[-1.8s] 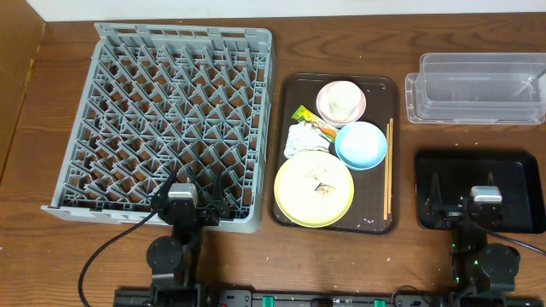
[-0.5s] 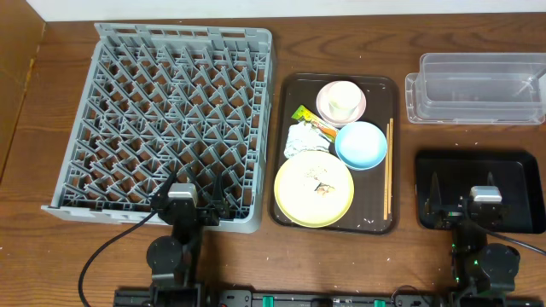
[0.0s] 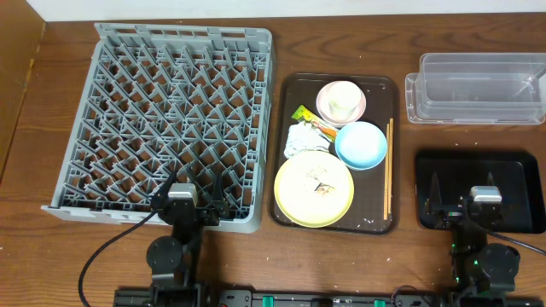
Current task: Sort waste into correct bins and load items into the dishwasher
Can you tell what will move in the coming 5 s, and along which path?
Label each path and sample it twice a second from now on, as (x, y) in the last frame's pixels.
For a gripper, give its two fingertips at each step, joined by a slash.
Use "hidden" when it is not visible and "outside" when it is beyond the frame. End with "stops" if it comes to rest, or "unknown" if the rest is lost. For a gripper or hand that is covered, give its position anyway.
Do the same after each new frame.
left gripper: (171, 174)/(218, 174) (212, 177)/(248, 198) (235, 175)/(263, 205) (239, 164)/(256, 183) (264, 153)/(265, 169) (303, 132)/(299, 153) (299, 129)/(296, 156) (308, 125)/(303, 150) (317, 127)/(311, 149) (321, 131)/(314, 152) (320, 133)/(314, 151)

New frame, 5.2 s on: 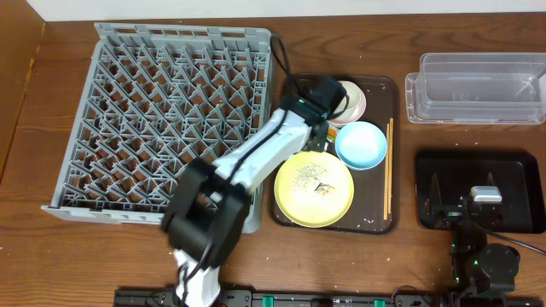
crumpled white napkin: hidden (305, 142) (305, 142) hidden hidden hidden hidden (356, 41) (380, 43) (392, 58) (409, 67)
left gripper: (320, 132)/(315, 150) (315, 126)/(310, 143) (319, 129)/(313, 149) (320, 133)/(314, 154) (317, 142)/(314, 151) (303, 121)/(300, 128) (310, 81)/(309, 88) (335, 56)/(335, 63) (370, 50)/(370, 57) (384, 61)/(385, 68) (399, 71)/(400, 78)

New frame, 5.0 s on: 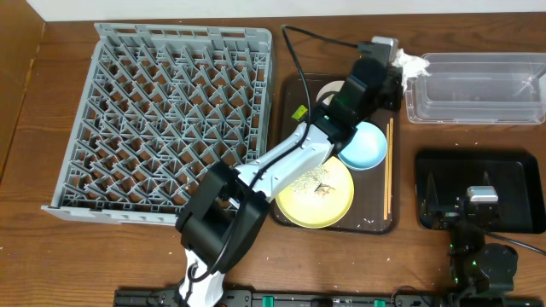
crumpled white napkin: (409, 67) hidden hidden hidden hidden (296, 120) stops
left gripper: (399, 71)/(400, 78) (369, 92)/(367, 99) (332, 110)/(330, 116) (310, 113)/(305, 121) (284, 105)/(278, 127) (177, 113)/(193, 145) (154, 147)/(173, 177) stops
right gripper: (431, 173)/(486, 173) (431, 173)/(486, 173) (431, 173)/(486, 173) (431, 173)/(486, 173) (425, 176)/(476, 172) (421, 177)/(451, 161) (467, 133)/(476, 127) (325, 116)/(324, 89) (291, 121)/(297, 95) (286, 127)/(300, 109) (291, 122)/(298, 115)

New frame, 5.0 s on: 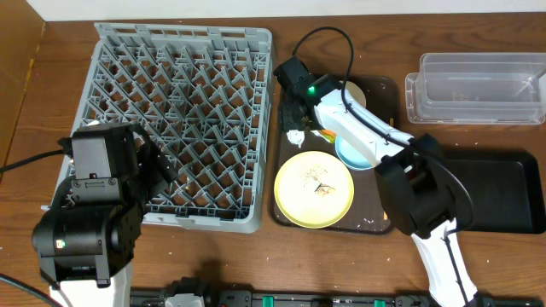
crumpled white napkin: (296, 120) (298, 119) (350, 70) (454, 72) (461, 85) (456, 99) stops
green and orange snack wrapper: (317, 126) (318, 125) (314, 127) (313, 128) (313, 128) (313, 128) (313, 128) (313, 128) (313, 128) (313, 130) (353, 75)
right gripper: (291, 122)/(298, 115) (294, 113)/(298, 107) (350, 67)/(353, 61) (454, 56)/(457, 51) (442, 57)/(454, 45) (416, 56)/(440, 34) (302, 118)/(312, 96) (299, 139)/(316, 124) (301, 140)/(317, 126) (306, 135)/(312, 129) (346, 67)/(352, 63)

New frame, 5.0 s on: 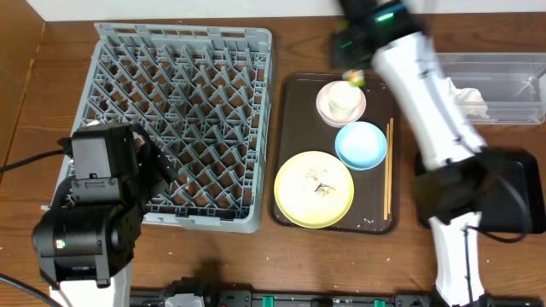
green and orange snack wrapper: (353, 75) (454, 93) (473, 103) hidden (473, 104) stops
light blue bowl: (361, 145) (361, 145) (361, 145) (361, 145) (361, 145) (361, 145) (361, 146) (361, 146) (361, 148) (340, 119) (249, 51)
right gripper: (346, 67)/(352, 63) (442, 59)/(458, 40) (446, 63)/(468, 36) (356, 87)/(361, 58) (308, 128)/(329, 112) (318, 153)/(341, 142) (324, 158)/(344, 149) (326, 159)/(343, 152) (332, 155)/(339, 151) (315, 125)/(322, 121) (238, 60)/(241, 54)

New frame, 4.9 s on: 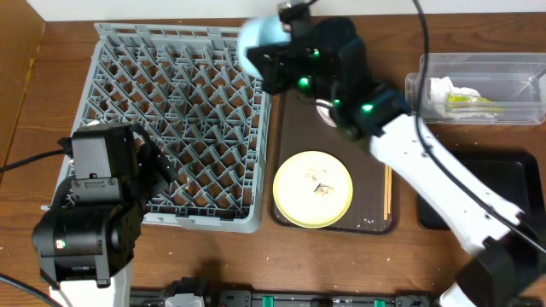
light blue bowl: (263, 46) (194, 70) (202, 87) (216, 103) stops
white cup: hidden (344, 99) (344, 99) (344, 99) (344, 99) (344, 99) (344, 99) hidden (333, 96) (242, 92) (183, 90)
pink bowl: (341, 104) (341, 104) (341, 104) (341, 104) (341, 104) (341, 104) (341, 104) (340, 104) (331, 102) (328, 101) (327, 100)
right gripper: (250, 56)/(253, 51) (189, 72)/(191, 67) (194, 86)/(197, 82) (211, 95)/(216, 88) (290, 53)/(290, 39) (329, 96)/(357, 96) (325, 103)/(354, 102) (320, 107)/(346, 104) (318, 101)/(343, 98) (240, 94)/(259, 84) (191, 90)/(205, 75)

